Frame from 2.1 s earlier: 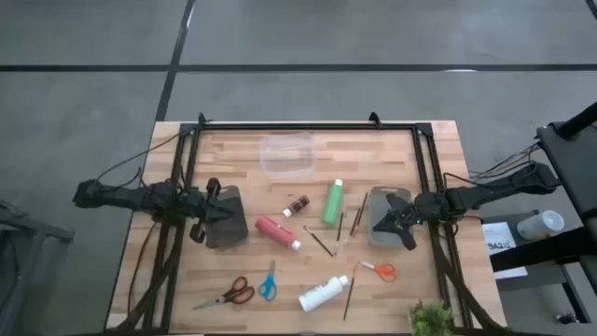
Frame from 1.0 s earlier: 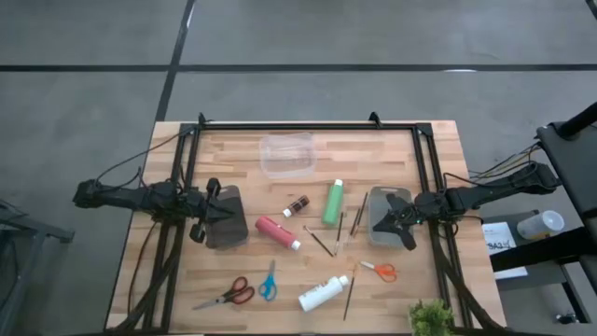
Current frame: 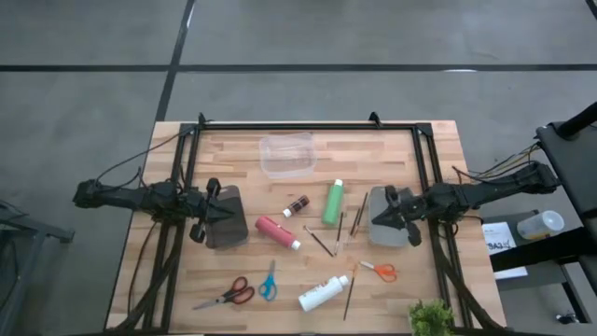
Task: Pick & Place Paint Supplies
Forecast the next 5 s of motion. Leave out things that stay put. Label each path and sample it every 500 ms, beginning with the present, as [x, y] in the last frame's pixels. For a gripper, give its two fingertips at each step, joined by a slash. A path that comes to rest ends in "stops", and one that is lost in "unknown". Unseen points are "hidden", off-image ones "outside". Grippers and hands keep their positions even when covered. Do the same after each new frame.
robot's right gripper: [372, 222]/[372, 222] [370, 186]/[370, 186] [357, 182]/[357, 182] [350, 195]/[350, 195] [335, 206]/[335, 206] [333, 205]/[333, 204] [324, 199]/[334, 197] [326, 199]/[341, 198] [327, 200]/[343, 200] [326, 202]/[341, 202] [328, 204]/[342, 204]

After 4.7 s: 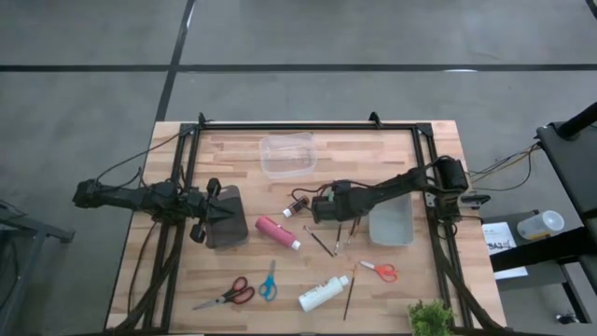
green paint bottle: [333, 203] [333, 203] [333, 203] [336, 194] [361, 191] [374, 200] [387, 209] [397, 217] stops
robot's right gripper: [327, 204]/[342, 204] [329, 204]/[340, 204] [329, 203]/[339, 203] [331, 196]/[341, 195] [356, 196]/[368, 194] [384, 210]/[397, 210] [390, 217]/[402, 217] [391, 220]/[403, 220] stops

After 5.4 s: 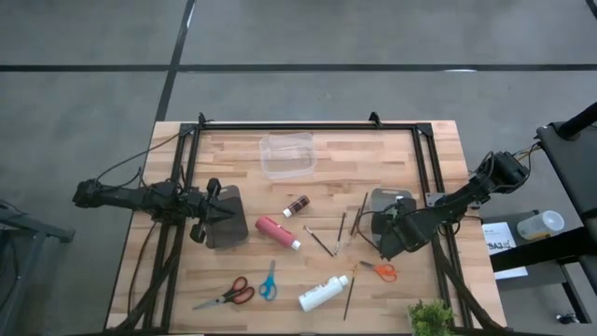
robot's right gripper: [390, 221]/[403, 222] [388, 221]/[405, 222] [364, 203]/[378, 194] [333, 206]/[339, 188] [316, 208]/[316, 190] [305, 209]/[303, 192] [297, 210]/[294, 194] [296, 214]/[293, 199] [296, 214]/[293, 199] [296, 212]/[294, 205] [297, 207]/[297, 200]

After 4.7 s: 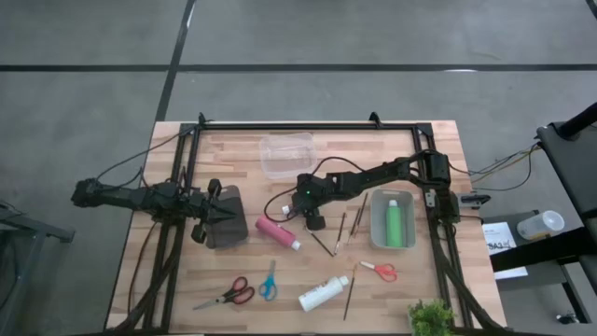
small brown paint bottle: [296, 205] [302, 194] [326, 189] [350, 199] [372, 209] [378, 214] [383, 217] [382, 222] hidden hidden hidden
robot's right gripper: [296, 212]/[294, 205] [301, 201]/[303, 194] [322, 197]/[327, 191] [347, 207]/[354, 204] [368, 215]/[376, 214] [380, 218]/[388, 219] [378, 220]/[386, 221] [376, 220]/[388, 221] [360, 220]/[371, 214] [323, 225]/[331, 212] [295, 223]/[301, 210]

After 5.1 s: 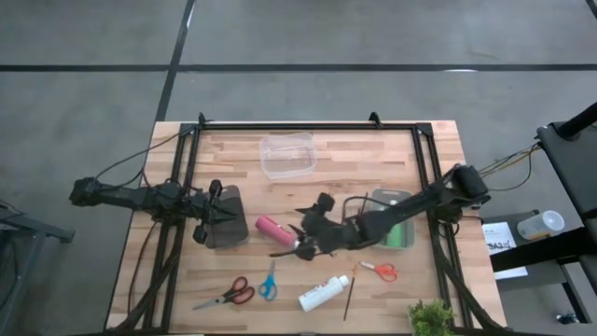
pinkish-red paint bottle: [277, 232] [277, 232] [277, 232] [277, 232] [279, 232] [281, 231] [291, 224] [314, 208] [358, 207] [385, 216] [394, 217]
robot's right gripper: [289, 224]/[295, 211] [272, 234]/[277, 222] [276, 238]/[281, 226] [280, 240]/[285, 229] [281, 241]/[287, 230] [283, 239]/[287, 230] [290, 228]/[295, 219] [315, 212]/[322, 204] [357, 211]/[367, 207] [381, 220]/[391, 219] [392, 219]/[403, 220]

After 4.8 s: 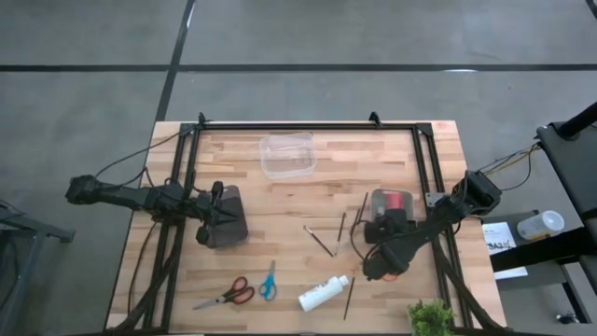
pinkish-red paint bottle: [395, 217] [394, 217] [384, 218] [377, 218] stops
robot's right gripper: [391, 220]/[402, 220] [388, 220]/[403, 221] [383, 219]/[399, 219] [361, 221]/[376, 215] [331, 253]/[336, 237] [324, 273]/[323, 255] [320, 285]/[318, 268] [316, 303]/[313, 286] [321, 309]/[318, 292] [320, 305]/[319, 288] [320, 301]/[319, 289]

